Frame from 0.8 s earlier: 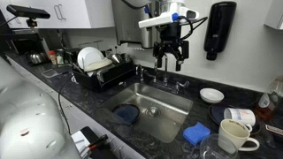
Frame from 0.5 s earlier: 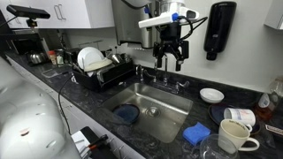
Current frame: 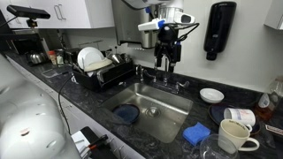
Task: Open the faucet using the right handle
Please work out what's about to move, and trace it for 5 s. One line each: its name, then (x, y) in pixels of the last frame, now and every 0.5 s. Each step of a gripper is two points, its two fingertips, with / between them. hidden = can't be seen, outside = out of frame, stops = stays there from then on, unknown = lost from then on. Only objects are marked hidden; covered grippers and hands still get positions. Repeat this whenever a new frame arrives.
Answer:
gripper: (172, 72)/(160, 67) (167, 74)/(164, 66) (170, 71)/(173, 61) (178, 66)/(180, 55) (180, 71)/(182, 60) (186, 81)/(189, 71) (189, 82)/(193, 73) (186, 84)/(192, 76) (185, 85)/(191, 78) (183, 88)/(189, 81) (182, 88)/(188, 81)

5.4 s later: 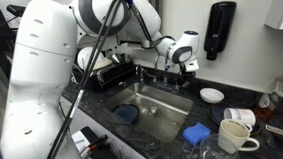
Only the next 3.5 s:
gripper: (181, 88)/(188, 81) (181, 92)/(187, 84) (183, 89)/(186, 85) (185, 88)/(186, 87) (184, 88)/(185, 87) (181, 89)/(182, 88) (180, 89)/(180, 88) (183, 89)/(183, 88)

